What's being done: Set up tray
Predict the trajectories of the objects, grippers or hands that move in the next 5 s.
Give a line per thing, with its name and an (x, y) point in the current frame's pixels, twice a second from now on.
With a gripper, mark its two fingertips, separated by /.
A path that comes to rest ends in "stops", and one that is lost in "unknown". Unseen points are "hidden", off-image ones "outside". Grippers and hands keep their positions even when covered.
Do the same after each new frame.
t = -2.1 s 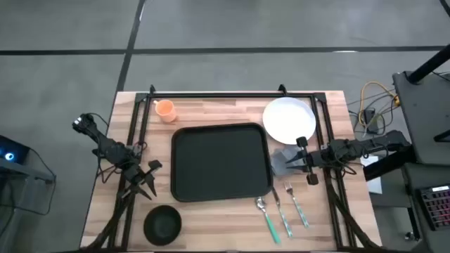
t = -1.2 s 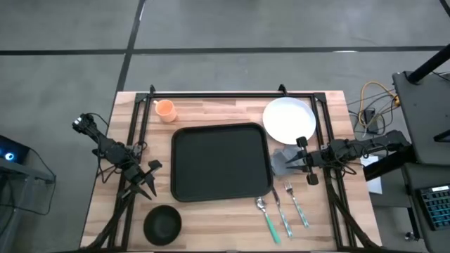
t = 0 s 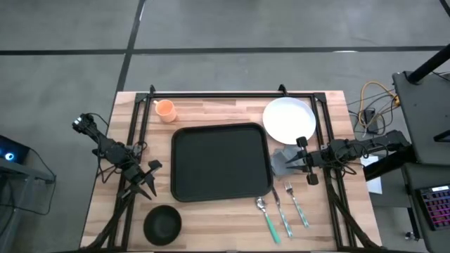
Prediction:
robot's left gripper: (156, 196)/(153, 198) (156, 196)/(153, 199) (156, 196)/(153, 198) (156, 196)/(153, 198) (156, 196)/(153, 198) (156, 196)/(153, 198) (160, 180)/(159, 183) (156, 165)/(155, 170) (195, 120)/(196, 123) (183, 114)/(185, 116) (179, 106)/(180, 108)

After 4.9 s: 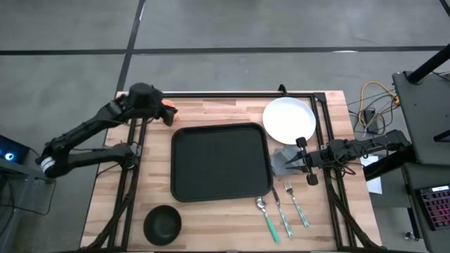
robot's left gripper: (174, 108)/(176, 110) (182, 96)/(184, 97) (165, 100)/(168, 101) (166, 105)/(169, 106) (167, 109)/(169, 111) (166, 109)/(168, 110) (165, 108)/(167, 109) (167, 112)/(169, 113) (167, 117)/(167, 118) (173, 123)/(173, 123) (179, 134)/(179, 134)

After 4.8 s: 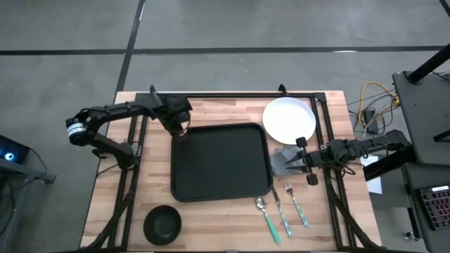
robot's left gripper: (178, 130)/(178, 130) (182, 138)/(182, 138) (185, 140)/(185, 140) (184, 139)/(185, 141) (183, 136)/(185, 139) (196, 120)/(198, 124) (209, 154)/(209, 158) (195, 184)/(193, 188) (181, 186)/(178, 190) (168, 197)/(163, 200) (162, 194)/(157, 197)

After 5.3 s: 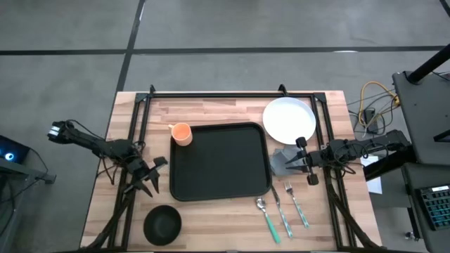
white plate: (289, 121) (289, 121) (289, 121) (289, 121) (289, 121) (289, 121) (289, 121) (290, 120) (291, 119) (288, 116) (277, 114)
robot's right gripper: (286, 168)/(285, 165) (288, 164)/(287, 161) (283, 150)/(284, 146) (283, 146)/(286, 137) (275, 139)/(280, 132) (272, 138)/(277, 131) (271, 141)/(275, 134) (272, 137)/(276, 131) (274, 136)/(275, 134) (274, 134)/(274, 134) (265, 134)/(265, 134)

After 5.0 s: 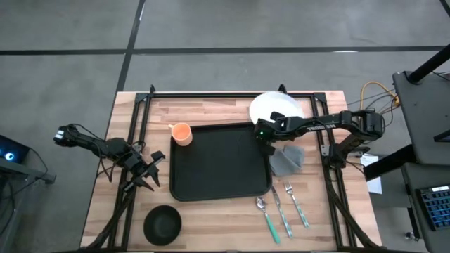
white plate: (277, 114) (255, 120) (238, 132) (225, 144) (214, 157) (208, 164) (202, 168) (201, 168) (200, 168) stops
robot's right gripper: (265, 134)/(265, 134) (256, 144)/(256, 144) (247, 156)/(247, 156) (237, 167)/(237, 167) (230, 178)/(230, 178) (225, 183)/(225, 183) (222, 185)/(222, 185) (220, 185)/(220, 185) stops

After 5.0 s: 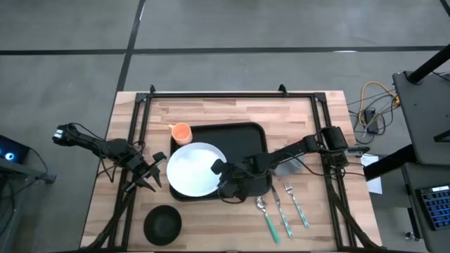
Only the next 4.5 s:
robot's right gripper: (217, 187)/(217, 187) (216, 187)/(215, 185) (217, 188)/(214, 184) (216, 189)/(212, 183) (216, 189)/(212, 183) (216, 188)/(212, 183) (216, 188)/(212, 183) (219, 188)/(216, 182) (230, 196)/(226, 191) (235, 197)/(232, 191)

